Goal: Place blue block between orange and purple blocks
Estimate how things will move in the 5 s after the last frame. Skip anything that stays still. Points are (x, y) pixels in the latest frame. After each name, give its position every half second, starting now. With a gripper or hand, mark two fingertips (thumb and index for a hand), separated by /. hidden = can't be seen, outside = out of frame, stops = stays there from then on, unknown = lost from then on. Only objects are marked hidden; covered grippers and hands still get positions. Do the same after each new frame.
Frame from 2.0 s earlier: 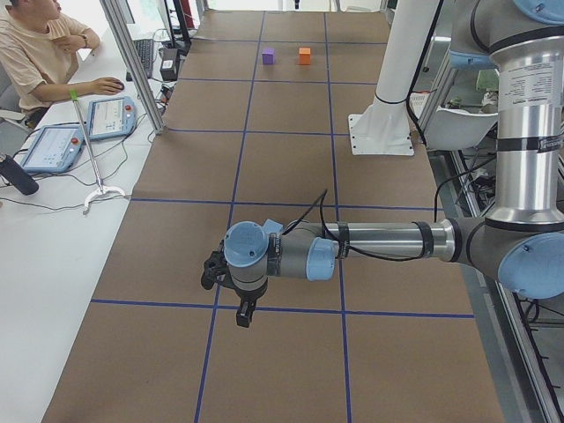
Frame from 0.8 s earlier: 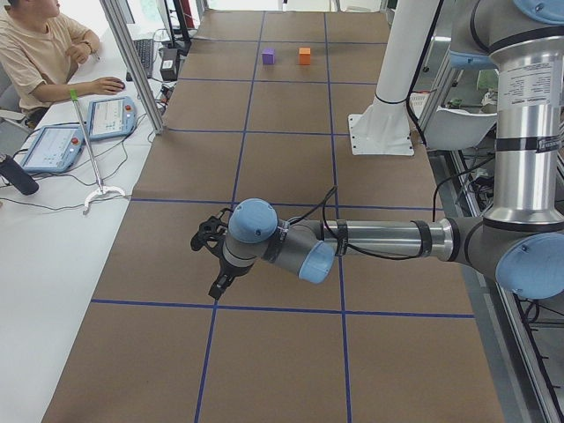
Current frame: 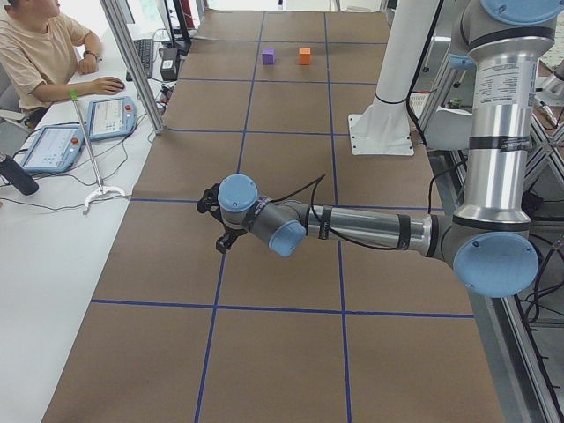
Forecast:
light blue block: hidden (271, 232) (271, 232) (272, 231) (272, 231) (272, 230) (268, 213) (270, 144) (274, 129) (276, 124) (276, 124)
left gripper: (220, 252)/(226, 246) (236, 242)/(242, 235) (245, 240)/(252, 232) (252, 239)/(259, 231) (258, 237)/(265, 229) (265, 235)/(272, 227) (264, 219)/(269, 209) (268, 148)/(270, 141) (272, 131)/(273, 125) (267, 131)/(268, 125) (255, 140)/(256, 134)

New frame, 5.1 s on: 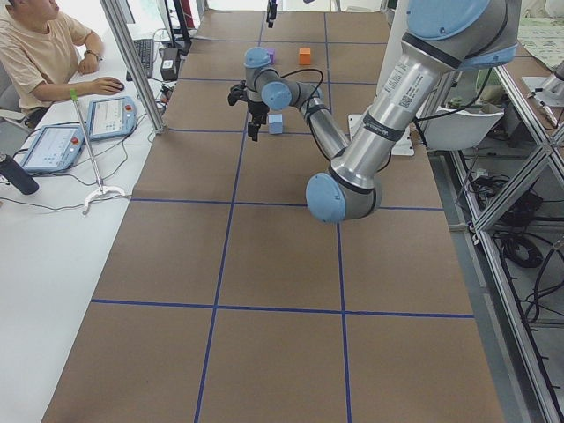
light blue block: (276, 124) (276, 124) (276, 124) (276, 124) (275, 123) (273, 120) (269, 96) (271, 71) (274, 53) (276, 53) (279, 53)
left gripper: (254, 141)/(255, 135) (232, 205)/(243, 191) (211, 269)/(232, 246) (220, 294)/(231, 278) (225, 305)/(233, 291) (229, 308)/(236, 295) (238, 311)/(243, 303) (243, 309)/(248, 302) (247, 307)/(251, 301) stops
right gripper: (270, 28)/(271, 24) (278, 70)/(279, 65) (286, 111)/(287, 106) (281, 121)/(282, 116) (276, 123)/(277, 118) (272, 121)/(273, 116) (267, 97)/(267, 93) (269, 72)/(269, 68) (271, 53)/(272, 49) (274, 52)/(275, 49) (276, 52)/(277, 49)
human hand on the right: (115, 80)/(124, 85) (115, 80)/(124, 85) (115, 80)/(124, 85) (115, 80)/(124, 85) (115, 80)/(123, 85) (115, 80)/(123, 85) (111, 79)/(119, 82) (116, 75)/(125, 78) (120, 73)/(130, 75) (117, 75)/(126, 77) (113, 78)/(122, 80)

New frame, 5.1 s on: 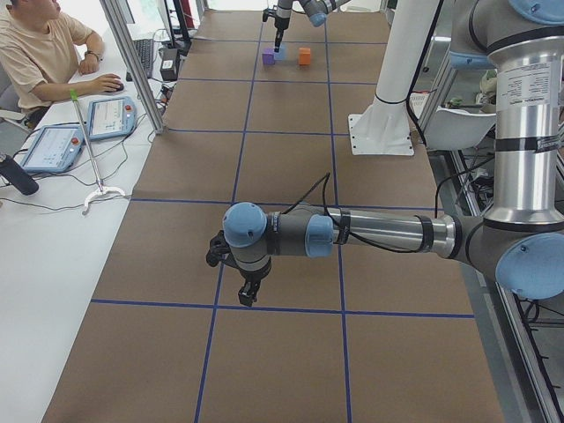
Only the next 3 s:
human hand on the left: (79, 65)/(81, 73) (63, 51)/(61, 54) (30, 23)/(26, 15) (32, 20)/(32, 13) (35, 20)/(37, 12) (36, 24)/(39, 16) (37, 26)/(41, 18)

